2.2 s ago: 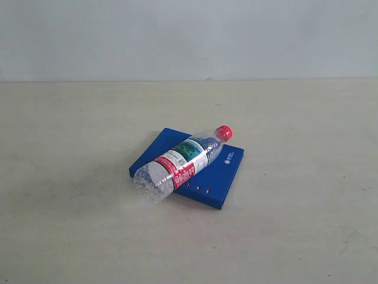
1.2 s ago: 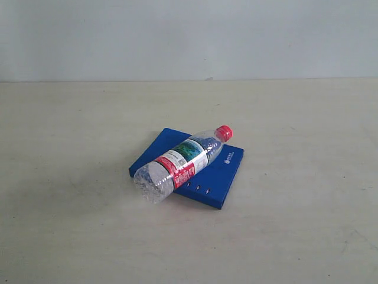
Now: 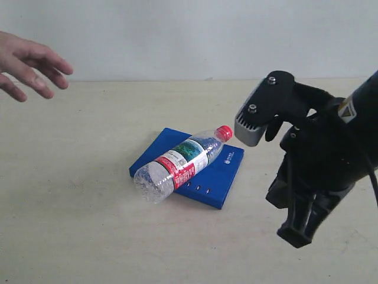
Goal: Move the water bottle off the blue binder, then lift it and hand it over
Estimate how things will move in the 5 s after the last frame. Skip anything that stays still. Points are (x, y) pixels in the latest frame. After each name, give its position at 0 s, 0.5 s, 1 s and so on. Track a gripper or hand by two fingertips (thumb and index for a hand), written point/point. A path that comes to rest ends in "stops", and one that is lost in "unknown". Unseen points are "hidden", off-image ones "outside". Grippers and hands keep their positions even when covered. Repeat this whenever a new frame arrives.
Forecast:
human hand: (49, 95)/(70, 71) (34, 92)/(41, 79) outside (119, 8)/(124, 30) (120, 3)/(127, 14) (119, 1)/(125, 6) (115, 2)/(118, 10) (112, 4)/(112, 15) (106, 12)/(103, 23) (100, 21)/(94, 34) (96, 22)/(90, 37)
robot's right gripper: (274, 197)/(274, 197) (258, 132)/(280, 99) (275, 81)/(314, 65) (266, 148)/(280, 136) (260, 149)/(272, 138) (245, 85)/(258, 101) (228, 107)/(236, 128) (226, 120)/(233, 141) (222, 118)/(228, 139) (214, 126)/(224, 142) (215, 119)/(230, 131)

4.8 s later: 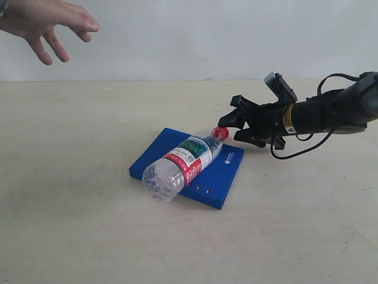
clear water bottle with red cap: (184, 163) (184, 165) (184, 166) (185, 168) (187, 167) (190, 157) (206, 115) (254, 63) (294, 105) (313, 122) (316, 122)
blue ring binder: (188, 167) (188, 167) (188, 167) (188, 167) (189, 167) (190, 166) (195, 159) stops
human hand: (96, 27)/(88, 40) (95, 15)/(94, 34) (95, 9)/(99, 33) (94, 12)/(98, 37) (92, 10)/(96, 36) (98, 5)/(105, 33) (97, 0)/(108, 6) (92, 0)/(106, 0) (104, 0)/(118, 12) (113, 0)/(128, 18) (115, 0)/(132, 20)
robot's right gripper: (219, 122)/(233, 135) (211, 118)/(225, 131) (210, 121)/(224, 134) (204, 125)/(216, 135) (201, 124)/(210, 134) (204, 90)/(216, 95) (220, 42)/(234, 43) outside (307, 65)/(321, 58) (320, 70)/(336, 64) (320, 63)/(351, 51)

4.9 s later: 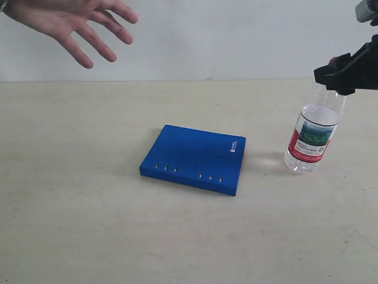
blue ring binder: (195, 159) (195, 159) (195, 159) (195, 159) (195, 159) (195, 159) (195, 159) (195, 159) (195, 159) (195, 159) (191, 175)
human hand: (118, 0)/(135, 20) (103, 0)/(119, 17) (97, 0)/(114, 19) (94, 0)/(112, 20) (90, 0)/(107, 17) (83, 0)/(100, 15) (76, 0)/(94, 13) (70, 0)/(87, 11) (64, 0)/(82, 6) (57, 0)/(74, 6) (54, 0)/(71, 9)
robot's left gripper: outside outside outside outside outside outside (77, 148)/(79, 150) (69, 158)/(71, 160) (65, 164)/(67, 166) stops
robot's right gripper: (317, 72)/(348, 61) (254, 15)/(258, 12) (153, 170)/(155, 165) (155, 170)/(157, 166) (164, 167)/(166, 163) (170, 167)/(172, 163) (190, 157)/(192, 154) (184, 133)/(187, 131) (187, 121)/(189, 119) (203, 128)/(205, 127) (172, 135)/(174, 134)

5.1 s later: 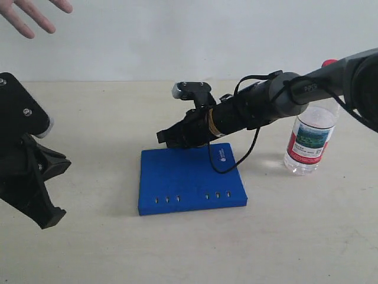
blue ring binder: (190, 179) (197, 198) (199, 205) (203, 221) stops
human hand: (53, 0)/(70, 10) (52, 0)/(69, 13) (51, 0)/(67, 13) (55, 0)/(69, 3) (52, 0)/(67, 7) (49, 0)/(65, 11) (48, 0)/(65, 6) (56, 0)/(71, 0) (63, 0)/(80, 4) (72, 0)/(90, 2) (103, 0)/(122, 13)
robot's left gripper: (62, 161)/(64, 163) (72, 147)/(74, 150) (20, 110)/(23, 113) outside (25, 95)/(27, 99) (16, 67)/(19, 70) (98, 130)/(100, 132) (133, 165)/(145, 176) (133, 188)/(157, 207) (131, 186)/(155, 204) (130, 182)/(154, 200)
robot's right gripper: (166, 143)/(169, 143) (190, 134)/(190, 134) (187, 168)/(187, 168) (206, 176)/(206, 176) (175, 174)/(175, 174) (178, 184)/(178, 184) (172, 190)/(172, 190) (188, 194)/(206, 191) (232, 212)/(252, 213) (240, 208)/(261, 209) (245, 206)/(266, 207)

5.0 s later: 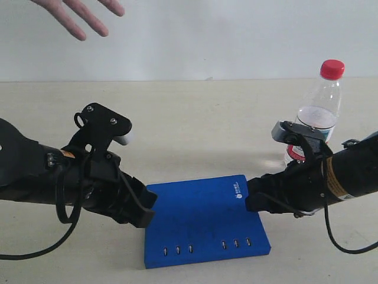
blue ring binder: (203, 221) (160, 209) (155, 211) (155, 212) (155, 213) (161, 214) (180, 218) (183, 217) (172, 225) (166, 230) (165, 230)
human hand: (103, 0)/(122, 13) (109, 0)/(129, 0) outside outside outside outside outside outside outside outside outside
robot's left gripper: (130, 182)/(154, 200) (130, 182)/(154, 200) (132, 192)/(156, 210) (132, 192)/(156, 210) (132, 191)/(155, 210) (129, 171)/(155, 185) (126, 165)/(152, 167) (126, 165)/(152, 167) (128, 172)/(154, 175) stops
robot's right gripper: (245, 206)/(266, 207) (199, 228)/(211, 230) (201, 210)/(204, 210) (194, 190)/(204, 192) (182, 193)/(193, 195) (194, 196)/(194, 196) (219, 191)/(219, 191) (208, 200)/(220, 199) (194, 170)/(207, 170) (175, 189)/(183, 191) (176, 182)/(177, 183)

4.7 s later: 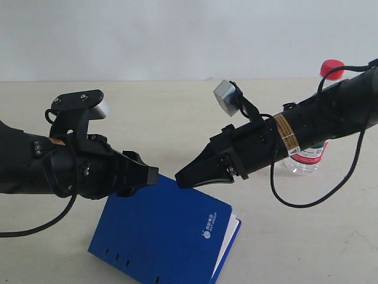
blue ring binder: (165, 230) (165, 230) (161, 233) (157, 231) (178, 196) (197, 196) (201, 213) (195, 221) (189, 224) (191, 218) (198, 210)
human hand: outside outside (46, 0)/(64, 0) (45, 0)/(62, 0) (46, 0)/(64, 0) (40, 0)/(57, 0) (32, 0)/(49, 9) (46, 0)/(65, 18) (61, 0)/(82, 23) (65, 0)/(85, 19) (62, 0)/(82, 16)
robot's left gripper: (128, 173)/(154, 175) (128, 173)/(154, 175) (126, 164)/(152, 165) (124, 158)/(150, 159) (120, 147)/(146, 144) (120, 161)/(146, 156) (122, 180)/(147, 173) (122, 182)/(147, 175) (124, 189)/(149, 181) (124, 190)/(149, 183) (123, 187)/(148, 177)
robot's right gripper: (176, 182)/(177, 182) (173, 181)/(180, 185) (157, 213)/(162, 215) (171, 205)/(172, 205) (200, 168)/(200, 168) (221, 177)/(222, 178) (216, 196)/(227, 200) (219, 199)/(225, 200) (204, 206)/(216, 208) (201, 200)/(203, 200) (213, 192)/(213, 193)

